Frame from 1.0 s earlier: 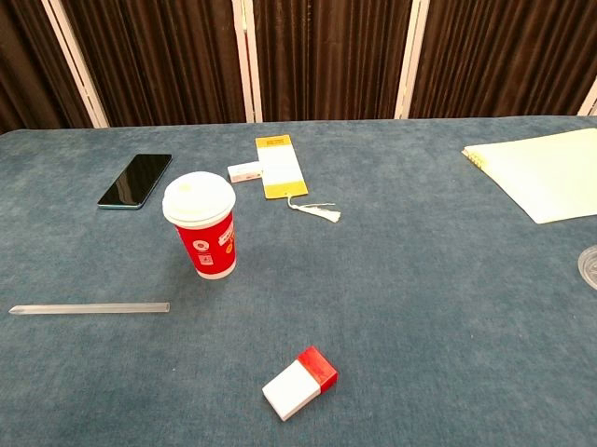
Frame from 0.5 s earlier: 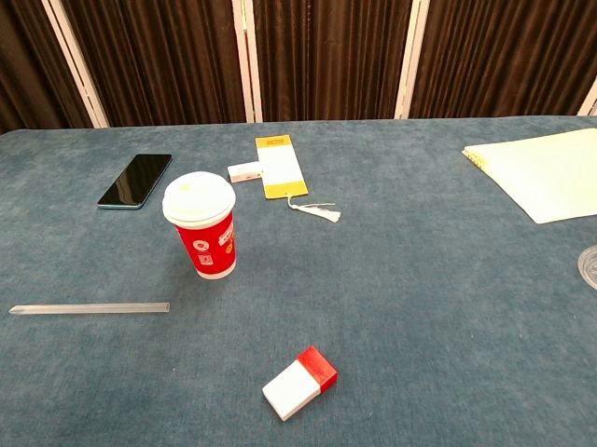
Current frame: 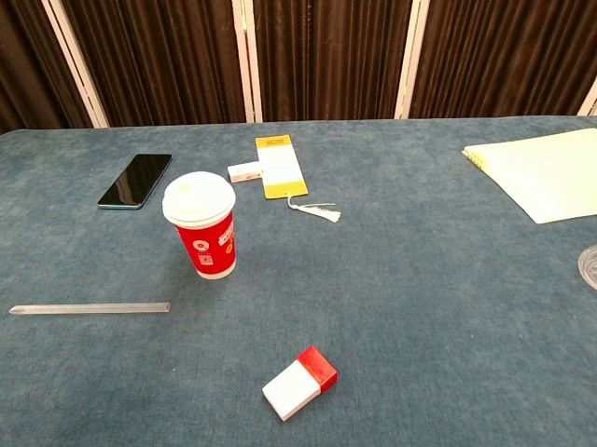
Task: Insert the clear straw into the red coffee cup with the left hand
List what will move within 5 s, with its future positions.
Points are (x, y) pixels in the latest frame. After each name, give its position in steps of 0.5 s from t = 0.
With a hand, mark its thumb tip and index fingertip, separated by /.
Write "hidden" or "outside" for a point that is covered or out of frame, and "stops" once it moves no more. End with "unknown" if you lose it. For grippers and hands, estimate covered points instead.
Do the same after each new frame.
clear plastic straw: (90, 308) (90, 308) (90, 308) (90, 308) (92, 305) (94, 303) (97, 282) (128, 194) (179, 106) (211, 93) (199, 99)
left robot hand: outside outside (11, 284)/(24, 254) (71, 314)/(79, 288) (96, 308)/(103, 293) (101, 311)/(108, 296) (109, 288)/(114, 274) (129, 200)/(131, 186) (183, 114)/(182, 99) (215, 94)/(212, 80) (202, 103)/(199, 89)

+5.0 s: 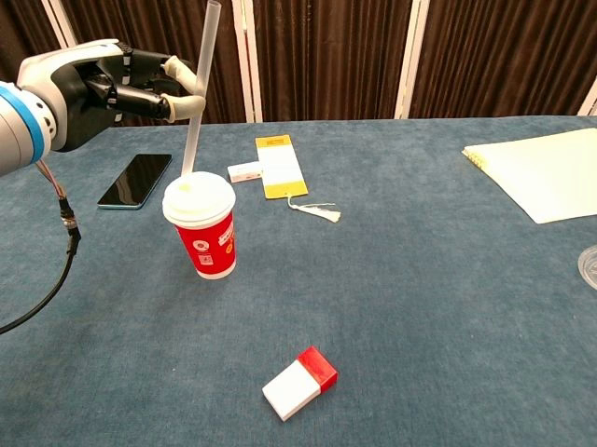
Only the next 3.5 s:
clear plastic straw: (199, 99) (195, 108) (194, 125) (188, 156) (183, 177) (188, 199) stops
left robot hand: (202, 103)/(199, 89) (198, 112)/(195, 98) (198, 127)/(194, 113) (190, 136)/(195, 115) (174, 131)/(186, 97) (150, 121)/(165, 74) outside outside

